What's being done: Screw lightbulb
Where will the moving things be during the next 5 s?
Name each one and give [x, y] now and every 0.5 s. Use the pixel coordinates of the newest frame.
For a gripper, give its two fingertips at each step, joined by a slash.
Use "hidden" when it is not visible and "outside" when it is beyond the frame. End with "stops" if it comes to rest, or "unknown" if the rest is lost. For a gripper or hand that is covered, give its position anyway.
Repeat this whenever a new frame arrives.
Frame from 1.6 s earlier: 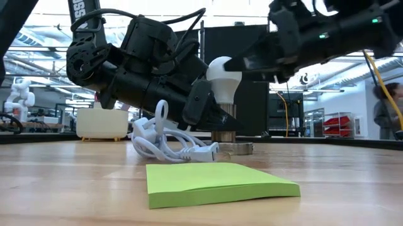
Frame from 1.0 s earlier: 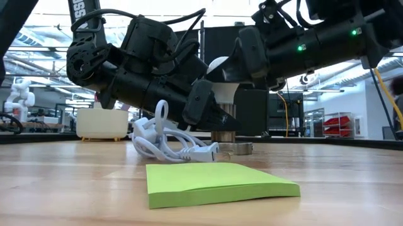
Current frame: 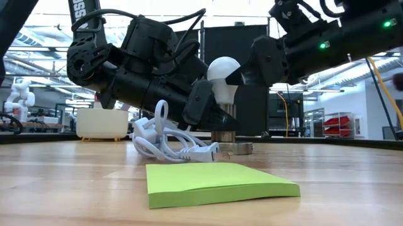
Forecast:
robot's right gripper: [226, 80]/[245, 79] [243, 73]/[266, 69] [239, 66]/[260, 63] [227, 69]/[246, 67] [235, 74]/[257, 67] [243, 68]/[265, 62] [225, 66]/[243, 63] [232, 70]/[253, 64] [237, 58]/[256, 56] [231, 55]/[249, 54] [233, 57]/[254, 57]

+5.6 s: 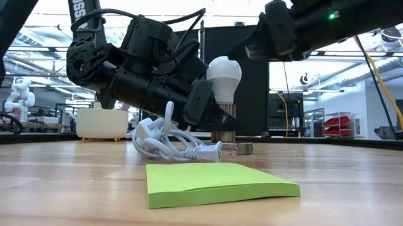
coiled white power cord: [171, 141] [171, 141] [169, 142] [167, 143] [157, 141] [156, 141] [157, 141] [160, 141] [164, 141] [169, 141] [174, 142]
robot's right gripper: [229, 56]/[247, 57] [218, 69]/[235, 72] [210, 77]/[221, 79] [209, 78]/[215, 80] [219, 69]/[212, 75] [216, 59]/[209, 71] [227, 35]/[221, 48] [259, 52]/[261, 59] [270, 53]/[268, 69] [227, 62]/[236, 76] [207, 75]/[222, 84]

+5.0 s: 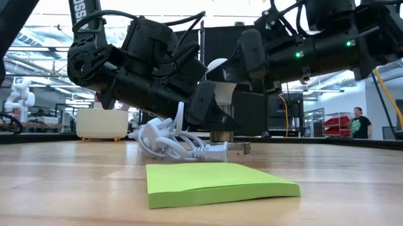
white light bulb: [222, 80] [223, 80] [224, 79] [226, 77] [227, 72] [227, 67] [226, 63] [230, 53] [253, 47] [261, 54] [269, 52]
coiled white power cord: [174, 142] [174, 142] [174, 143] [168, 143] [158, 142] [154, 141] [155, 141] [155, 141] [166, 142] stops
robot's left gripper: [231, 127]/[239, 125] [231, 127]/[239, 125] [231, 129]/[239, 127] [234, 129]/[241, 127] [237, 129]/[243, 127] [240, 128]/[244, 125] [240, 128]/[244, 125] [240, 128]/[244, 124] [238, 121]/[246, 117] [239, 114]/[249, 108] [229, 84]/[238, 74]
robot's right gripper: [207, 75]/[222, 84] [213, 85]/[224, 90] [216, 86]/[226, 90] [218, 88]/[225, 89] [209, 84]/[211, 86] [211, 61]/[208, 70] [212, 65]/[208, 74] [216, 54]/[212, 62] [242, 50]/[237, 55] [251, 62]/[247, 64] [250, 60]/[247, 61]

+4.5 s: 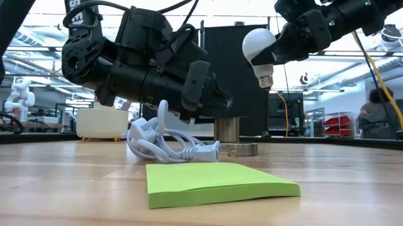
white light bulb: [261, 54] [269, 52] [281, 57] [298, 94] [296, 126] [292, 134] [291, 137] [292, 136] [302, 137] [317, 137] [346, 138]
robot's left gripper: [239, 114]/[249, 108] [229, 84]/[238, 74] [185, 31]/[191, 21] [144, 51]/[148, 42] [144, 51]/[148, 41] [144, 52]/[148, 42] [142, 46]/[146, 35] [127, 24]/[127, 22] [111, 18]/[111, 18] [112, 47]/[112, 47] [112, 45]/[112, 45]
robot's right gripper: [251, 62]/[247, 64] [250, 60]/[247, 61] [272, 63]/[270, 65] [294, 103]/[290, 109] [290, 140]/[289, 143] [283, 145]/[281, 148] [282, 143]/[278, 145] [273, 85]/[268, 91] [292, 51]/[292, 51] [313, 49]/[313, 49] [324, 49]/[324, 49]

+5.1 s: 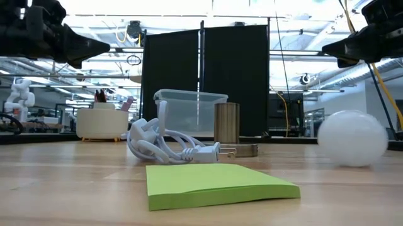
white light bulb: [353, 139] [393, 139] [402, 148] [401, 150] [401, 150] [401, 150] [401, 148] [393, 139] [366, 139] [346, 138] [336, 138]

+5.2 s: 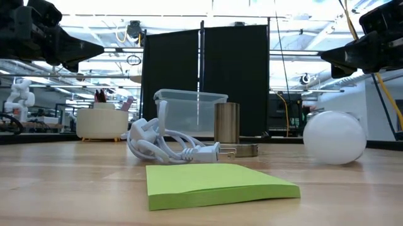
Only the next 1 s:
white light bulb: [334, 138] [349, 139] [366, 139]

